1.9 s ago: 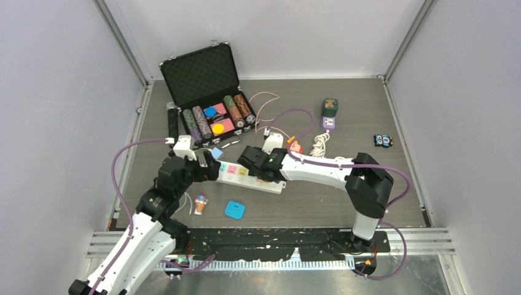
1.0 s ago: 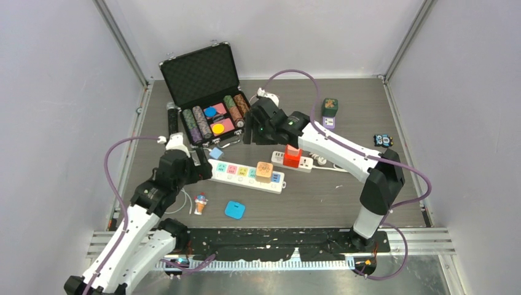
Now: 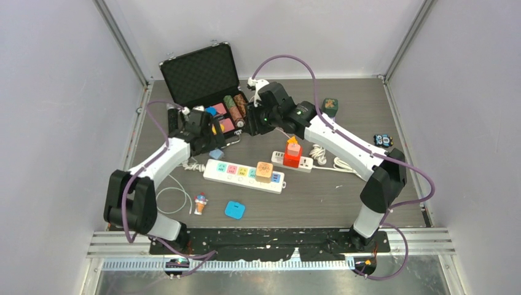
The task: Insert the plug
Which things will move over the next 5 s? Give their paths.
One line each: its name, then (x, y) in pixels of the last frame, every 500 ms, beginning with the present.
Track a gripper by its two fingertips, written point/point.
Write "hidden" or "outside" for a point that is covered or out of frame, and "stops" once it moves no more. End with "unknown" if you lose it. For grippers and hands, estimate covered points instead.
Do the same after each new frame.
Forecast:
robot's left gripper: (205, 150)/(224, 144) (208, 154)/(221, 149) (208, 155)/(220, 150) (207, 155)/(216, 151) (209, 139)/(218, 139) (219, 139)/(227, 145) (222, 141)/(229, 149) (221, 141)/(229, 149) (209, 138)/(230, 155) (179, 130)/(206, 139) (166, 125)/(196, 131)
robot's right gripper: (246, 131)/(254, 127) (249, 126)/(258, 123) (250, 126)/(258, 124) (250, 127)/(259, 124) (242, 129)/(259, 124) (228, 135)/(240, 127) (218, 150)/(227, 142) (220, 151)/(227, 144) (221, 148)/(226, 143) (221, 153)/(225, 147) (212, 170)/(214, 163)

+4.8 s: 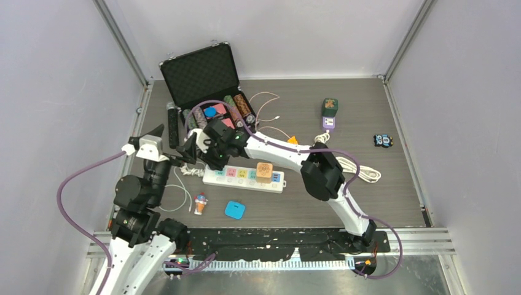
robot's left gripper: (165, 125)/(195, 131) (167, 126)/(197, 131) (168, 127)/(198, 132) (169, 128)/(198, 133) (171, 130)/(200, 135) (169, 130)/(199, 135) (169, 130)/(198, 135) (166, 131)/(195, 133) (171, 129)/(200, 135) (175, 138)/(202, 143) (165, 155)/(191, 155)
robot's right gripper: (212, 168)/(214, 161) (216, 169)/(218, 162) (217, 172)/(219, 165) (218, 174)/(219, 167) (217, 175)/(218, 168) (218, 175)/(220, 168) (216, 178)/(224, 159) (218, 165)/(230, 144) (253, 167)/(271, 150) (251, 192)/(265, 171) (236, 218)/(245, 195)

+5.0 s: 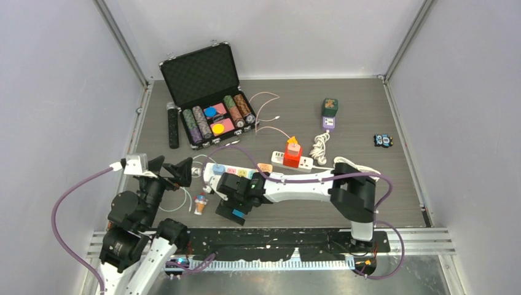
flat bright blue square plug: (234, 209) (234, 209) hidden (228, 172) (237, 160) (247, 175) (242, 175) (237, 175) stops
robot's left gripper: (165, 156)/(190, 156) (164, 158)/(190, 158) (165, 157)/(191, 157) (166, 138)/(193, 140) (199, 118)/(221, 147) (227, 138)/(232, 160) (235, 156)/(235, 175) (236, 169)/(233, 189) (237, 172)/(236, 176) stops
robot's right gripper: (237, 219)/(245, 196) (234, 221)/(241, 203) (234, 216)/(240, 202) (222, 174)/(228, 162) (244, 170)/(243, 160) (256, 184)/(253, 174) (251, 189)/(247, 181) (243, 182)/(241, 173) (242, 181)/(240, 172) (242, 174)/(246, 155) (239, 172)/(243, 145)

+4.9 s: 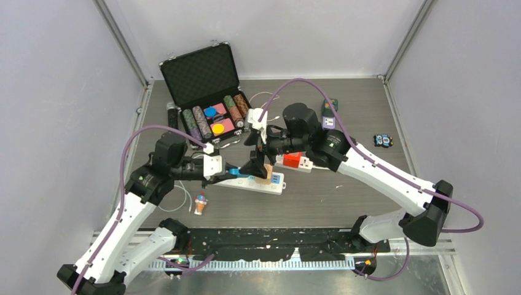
robot's left gripper: (237, 173)/(237, 175) (238, 173)/(238, 176) (237, 169)/(238, 179) (219, 158)/(231, 184) (185, 147)/(211, 156) stops
robot's right gripper: (240, 171)/(244, 144) (241, 182)/(242, 157) (239, 175)/(239, 171) (240, 172)/(241, 168) (241, 171)/(242, 167) (240, 171)/(241, 167) (240, 172)/(241, 168) stops

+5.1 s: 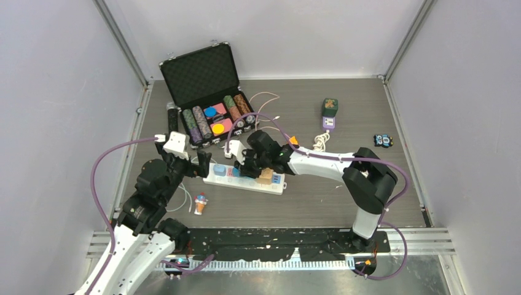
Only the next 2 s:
robot's left gripper: (185, 145)/(211, 152) (184, 145)/(210, 152) (183, 145)/(209, 151) (178, 144)/(206, 148) (159, 155)/(187, 150)
robot's right gripper: (241, 174)/(242, 170) (241, 174)/(242, 171) (229, 174)/(236, 153) (256, 123)/(278, 106) (381, 122)/(411, 132)

